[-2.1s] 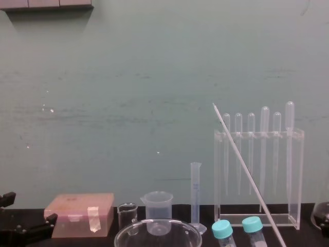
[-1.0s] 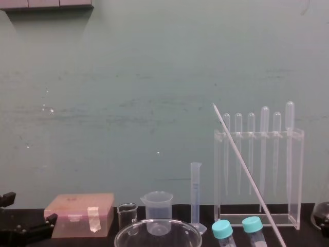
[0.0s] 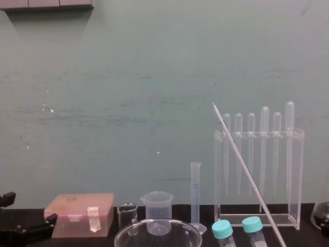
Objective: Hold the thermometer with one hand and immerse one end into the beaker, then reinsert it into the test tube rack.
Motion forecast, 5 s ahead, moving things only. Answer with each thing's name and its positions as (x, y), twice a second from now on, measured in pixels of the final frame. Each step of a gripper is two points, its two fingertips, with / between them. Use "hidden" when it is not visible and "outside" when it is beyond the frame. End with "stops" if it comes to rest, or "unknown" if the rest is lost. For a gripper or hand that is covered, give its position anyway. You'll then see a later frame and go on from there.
glass thermometer with red bulb: (257, 189) (257, 189) (257, 189) (257, 189) (257, 189) (256, 189) (256, 189) (256, 188) (270, 173) (286, 148) (296, 97)
right black gripper: (324, 230)/(317, 219) (297, 197)/(299, 189) (270, 164)/(281, 159) (240, 148)/(257, 144) (211, 155)/(236, 147) (211, 154)/(234, 146) (217, 153)/(231, 148) (222, 151)/(228, 149) (244, 123)/(248, 122) (267, 85)/(271, 84) (281, 26)/(285, 27)

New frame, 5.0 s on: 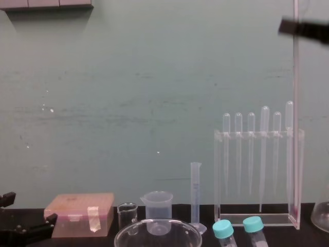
glass thermometer with red bulb: (296, 97) (260, 0) (163, 38) (133, 109) (135, 157) (141, 182) (145, 183) stops
right black gripper: (281, 26)/(285, 27) outside outside (111, 36)/(116, 35) (113, 95)/(117, 93) (118, 124)/(122, 122) (123, 126)/(127, 123) stops

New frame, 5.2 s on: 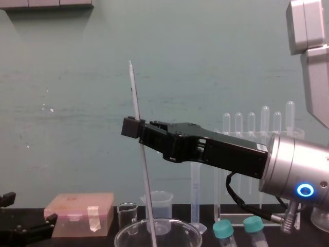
glass thermometer with red bulb: (147, 184) (147, 185) (147, 185) (147, 186) (147, 184) (147, 182) (148, 180) (147, 180) (151, 162) (180, 28) (270, 65)
right black gripper: (124, 127)/(129, 124) (125, 127)/(129, 124) (125, 128)/(129, 125) (124, 129)/(129, 127) (125, 126)/(129, 124) (125, 124)/(130, 121) (125, 122)/(130, 120) (125, 122)/(130, 120) (128, 101)/(133, 99) outside (273, 12)/(277, 12)

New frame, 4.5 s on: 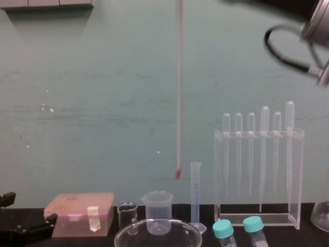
glass thermometer with red bulb: (180, 28) (270, 65) (308, 103) (304, 124) (294, 141) (288, 162) (286, 173) (280, 181) (260, 188) stops
right black gripper: outside (273, 12)/(277, 12) (289, 35)/(294, 36) (287, 58)/(291, 59) (276, 78)/(280, 78) (268, 105)/(272, 104) (265, 120)/(269, 119) (262, 129)/(268, 127) (258, 126)/(273, 122) (269, 110)/(295, 106) (305, 155)/(319, 150)

